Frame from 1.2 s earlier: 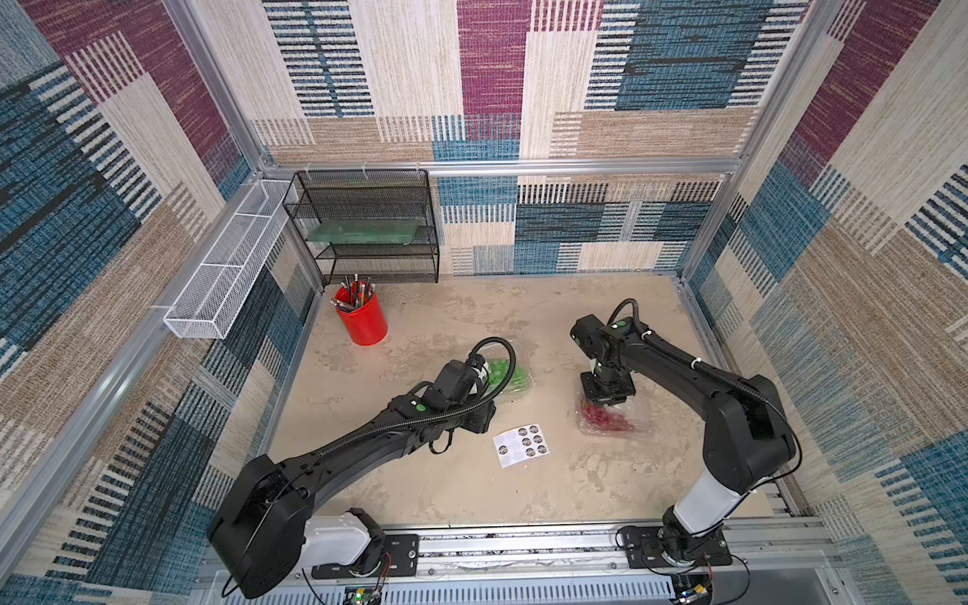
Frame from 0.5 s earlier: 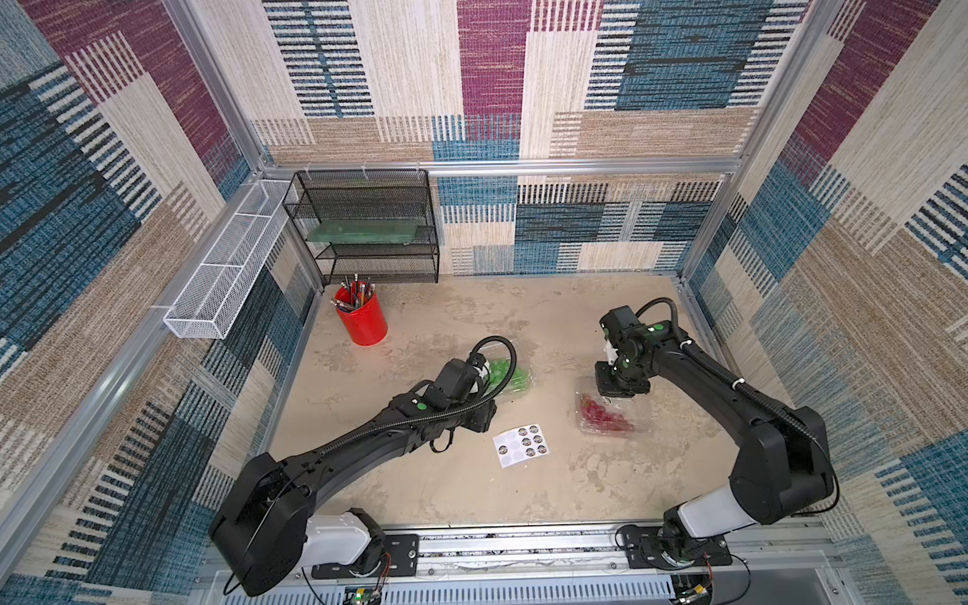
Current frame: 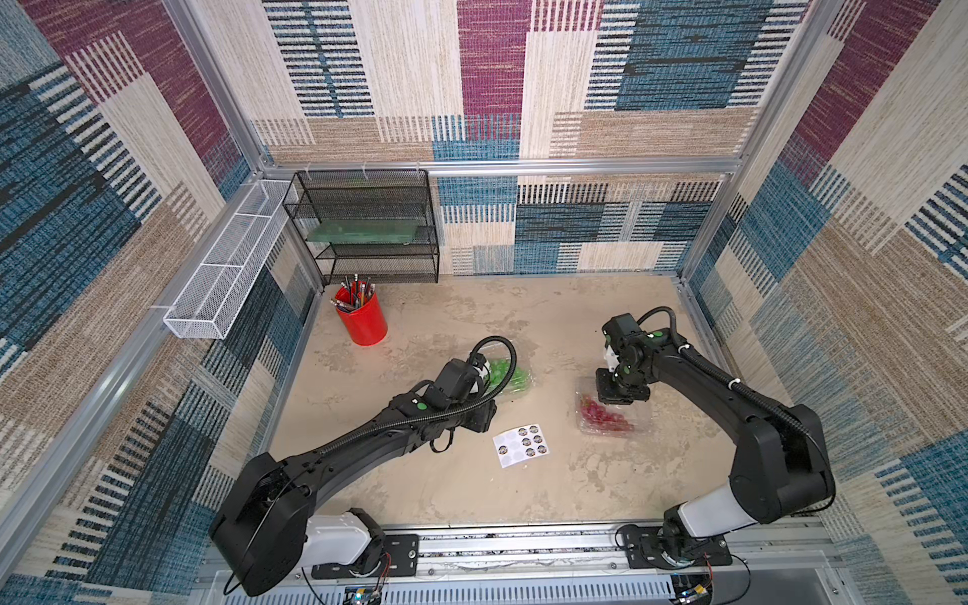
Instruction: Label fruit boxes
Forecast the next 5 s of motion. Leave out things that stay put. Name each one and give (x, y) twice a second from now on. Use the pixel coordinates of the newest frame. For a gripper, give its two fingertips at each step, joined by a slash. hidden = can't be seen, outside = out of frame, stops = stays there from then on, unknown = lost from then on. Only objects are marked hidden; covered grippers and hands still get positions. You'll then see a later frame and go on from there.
robot's right gripper: (606, 401)/(608, 401) (609, 406)/(611, 406) (606, 394)/(622, 396) (609, 400)/(642, 404) (608, 401)/(641, 405) (607, 387)/(635, 390) (607, 399)/(613, 400) (606, 402)/(610, 403) (603, 395)/(609, 395) stops

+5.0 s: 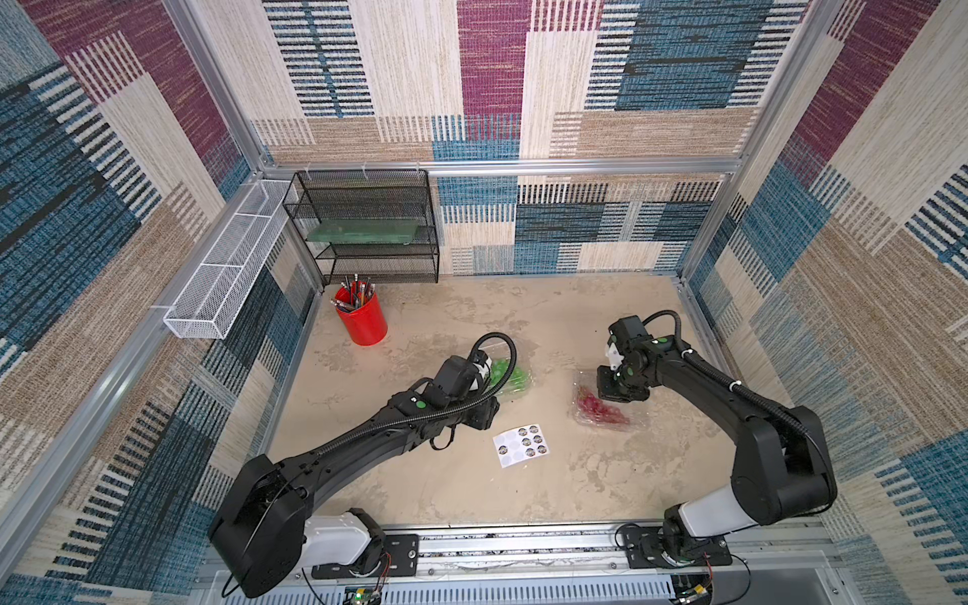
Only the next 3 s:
robot's left gripper: (477, 399)/(498, 407) (444, 377)/(475, 383) (350, 382)/(392, 374) (357, 383)/(394, 377) (355, 368)/(392, 362) (367, 364)/(403, 362) (367, 364)/(404, 362)
robot's right gripper: (603, 396)/(606, 397) (607, 356)/(643, 362) (659, 359)/(696, 371) (639, 359)/(675, 363) (625, 349)/(661, 351) stops

